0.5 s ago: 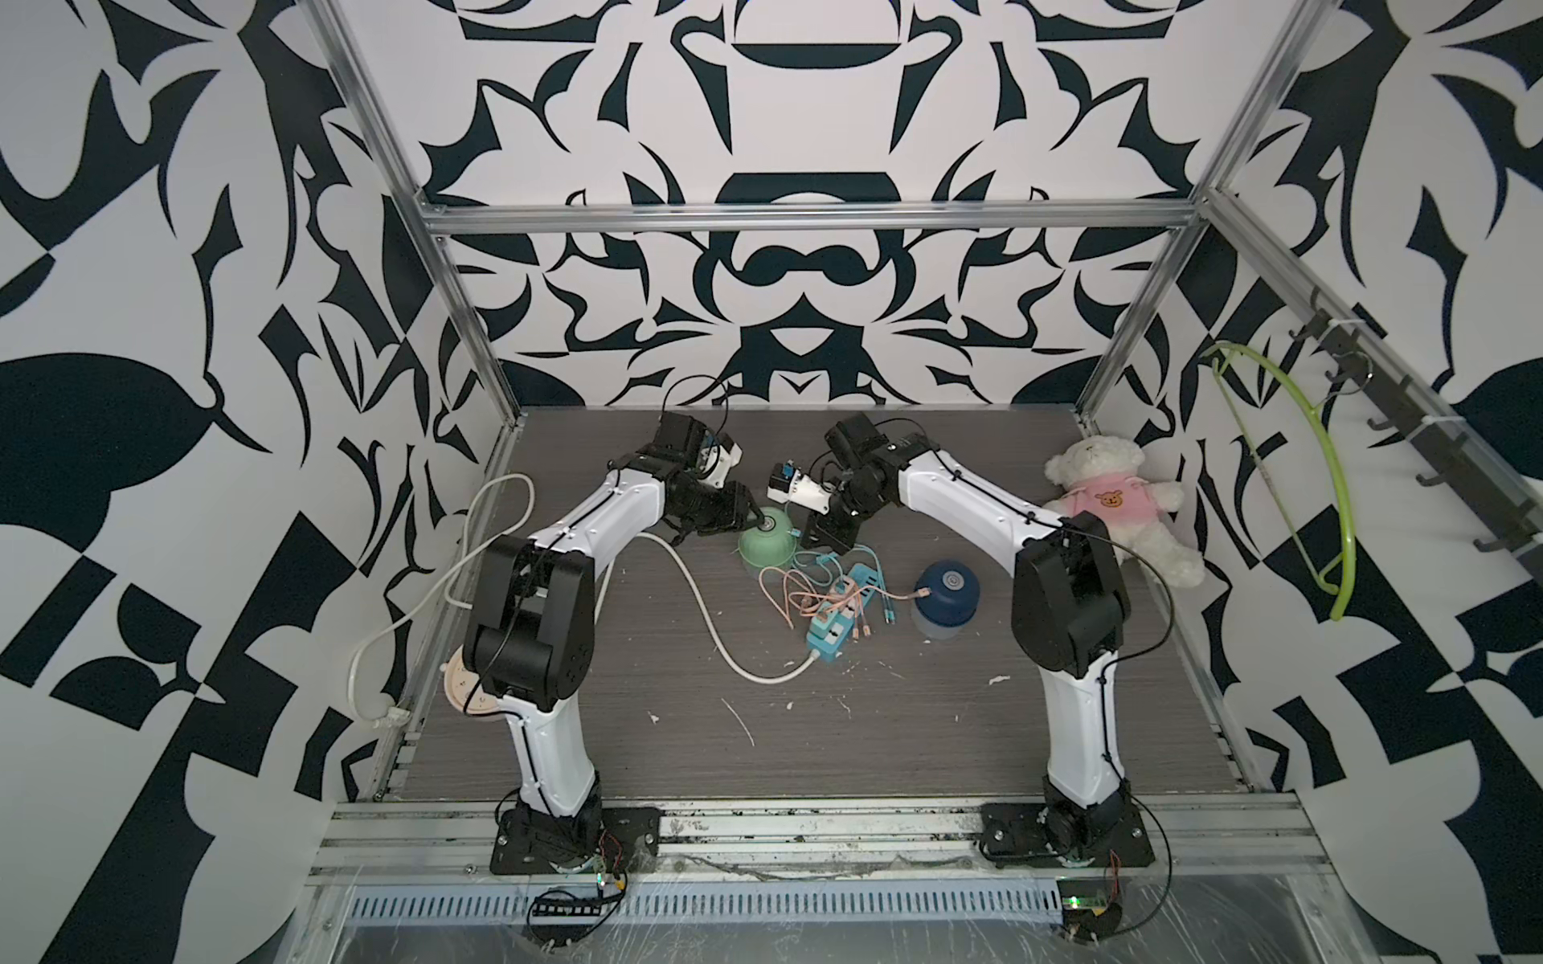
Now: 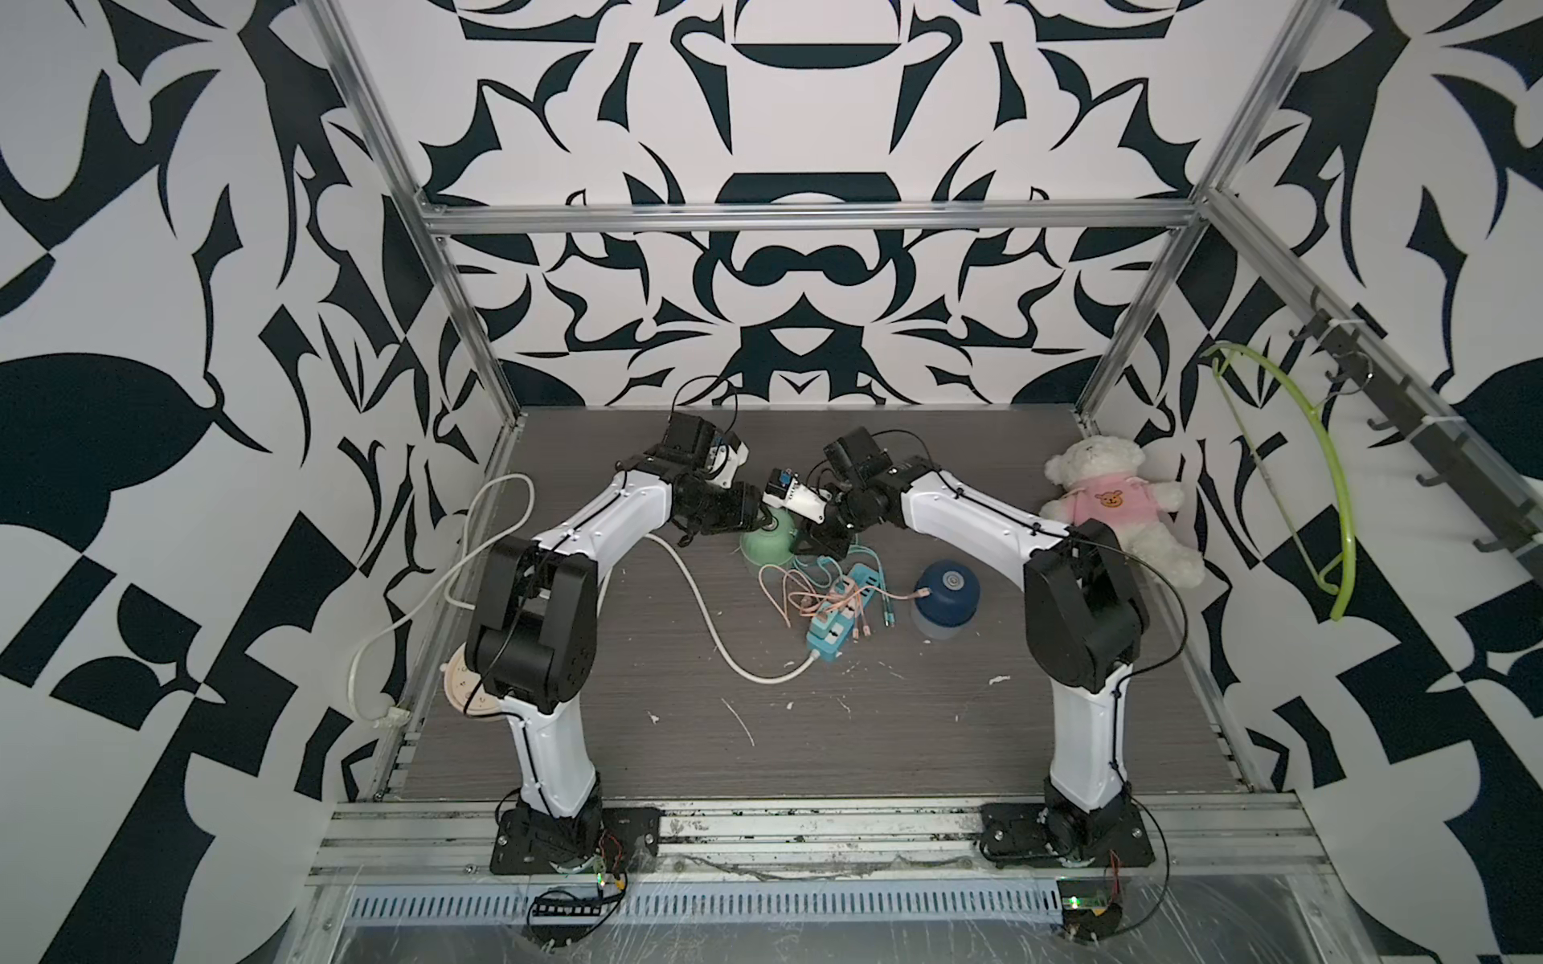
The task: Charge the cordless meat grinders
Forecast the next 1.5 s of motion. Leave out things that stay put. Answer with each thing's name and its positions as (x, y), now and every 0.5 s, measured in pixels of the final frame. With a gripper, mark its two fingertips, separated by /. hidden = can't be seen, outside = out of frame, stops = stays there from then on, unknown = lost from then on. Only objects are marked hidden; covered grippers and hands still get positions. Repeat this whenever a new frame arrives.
left gripper: (771, 523)/(769, 513) (727, 499)/(727, 481) (653, 527)/(645, 513) (636, 549)/(627, 536)
right gripper: (798, 545)/(796, 535) (852, 527)/(848, 515) (967, 587)/(966, 563) (978, 599)/(978, 574)

